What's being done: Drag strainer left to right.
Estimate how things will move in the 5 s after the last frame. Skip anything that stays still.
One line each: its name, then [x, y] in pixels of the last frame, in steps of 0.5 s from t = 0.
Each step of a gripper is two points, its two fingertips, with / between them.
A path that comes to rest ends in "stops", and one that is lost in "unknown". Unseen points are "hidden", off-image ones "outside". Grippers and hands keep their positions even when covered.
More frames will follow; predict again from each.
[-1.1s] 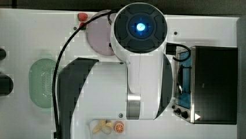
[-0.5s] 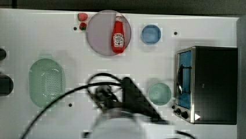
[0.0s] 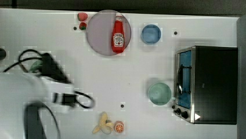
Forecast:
green oval strainer: [47, 83] [47, 83] [48, 83] [50, 83] [57, 82] [60, 81] [68, 82] [83, 82] [99, 81] [108, 82] [116, 82]
gripper: [70, 97]/[55, 76] [39, 105]/[33, 86] [43, 99]/[42, 81] [60, 94]/[60, 78] [69, 91]/[70, 76] [71, 90]/[71, 74] [81, 93]/[81, 77] [94, 91]/[95, 76] [109, 90]/[110, 75] [118, 90]/[118, 75] [131, 90]/[131, 75]

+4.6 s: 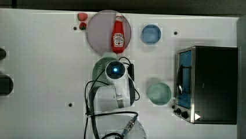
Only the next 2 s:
green oval strainer: [110, 82] [119, 82] [127, 83] [135, 83] [135, 83]
gripper: [121, 91]/[121, 76] [134, 91]/[135, 75] [143, 91]/[144, 75] [145, 92]/[141, 75] [144, 86]/[134, 64]

